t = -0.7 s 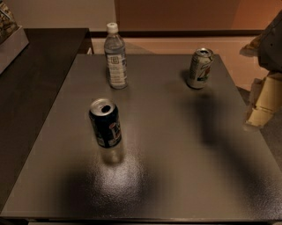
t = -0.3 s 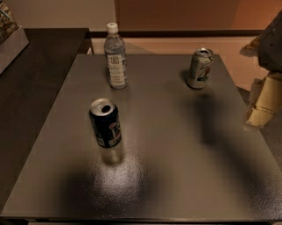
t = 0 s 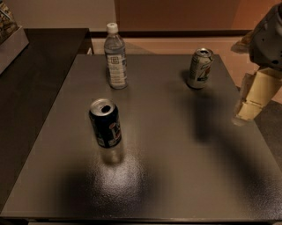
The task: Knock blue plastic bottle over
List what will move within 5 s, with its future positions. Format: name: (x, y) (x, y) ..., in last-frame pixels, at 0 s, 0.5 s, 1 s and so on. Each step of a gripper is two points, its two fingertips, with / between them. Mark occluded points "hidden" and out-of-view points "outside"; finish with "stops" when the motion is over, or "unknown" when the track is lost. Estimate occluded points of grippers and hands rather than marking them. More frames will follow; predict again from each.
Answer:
clear plastic water bottle: (116, 59) (116, 59) (116, 59) (116, 59) (116, 59) (116, 59) (116, 59) (116, 59) (116, 59) (118, 58) (125, 55)
robot gripper: (238, 122)/(233, 48) (207, 106)/(208, 41) (179, 89)/(189, 33) (158, 79)/(174, 30) (139, 74)/(158, 29) (128, 73)/(148, 30) (119, 70)/(139, 31) (111, 69)/(132, 32) (109, 65)/(123, 38) (111, 60)/(118, 43) (116, 57)/(122, 41)

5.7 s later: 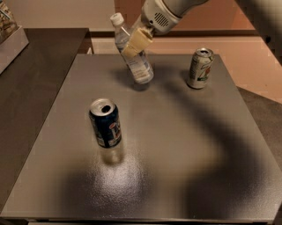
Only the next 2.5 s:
clear plastic water bottle: (133, 51) (136, 58) (138, 66) (139, 71) (135, 70) (122, 76)
robot gripper: (124, 54)/(129, 39) (127, 62)/(130, 46) (130, 69)/(132, 54) (131, 75)/(132, 59) (128, 76)/(130, 60) (127, 91)/(129, 59)

